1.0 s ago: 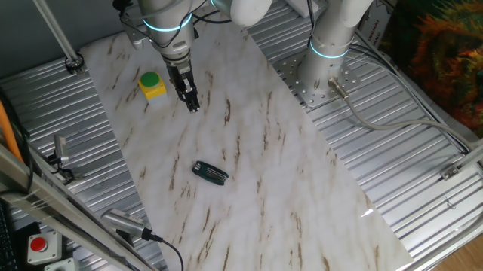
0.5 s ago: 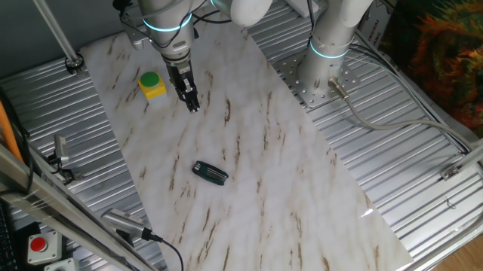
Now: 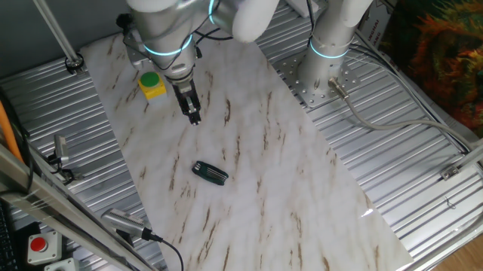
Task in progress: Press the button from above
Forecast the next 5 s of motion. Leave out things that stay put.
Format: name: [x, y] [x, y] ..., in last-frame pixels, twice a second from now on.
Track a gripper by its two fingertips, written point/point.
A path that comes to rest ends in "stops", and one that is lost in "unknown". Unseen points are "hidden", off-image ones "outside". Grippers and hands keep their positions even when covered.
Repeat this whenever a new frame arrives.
gripper: [196, 122]/[189, 105] [189, 104]/[186, 96] [180, 75]/[180, 75] [174, 71]/[174, 71] [166, 70]/[166, 70] [162, 65]/[162, 65] [150, 69]/[150, 69] [148, 71]/[148, 71] [150, 77]/[150, 77] stops

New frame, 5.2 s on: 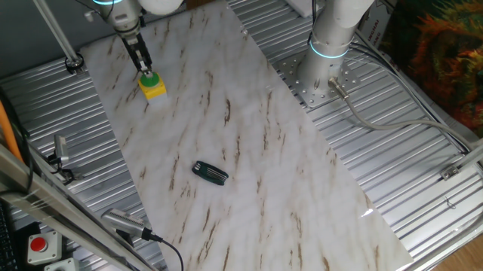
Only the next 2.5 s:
gripper: [149, 75]/[149, 75] [148, 64]/[148, 64] [148, 60]/[148, 60] stops

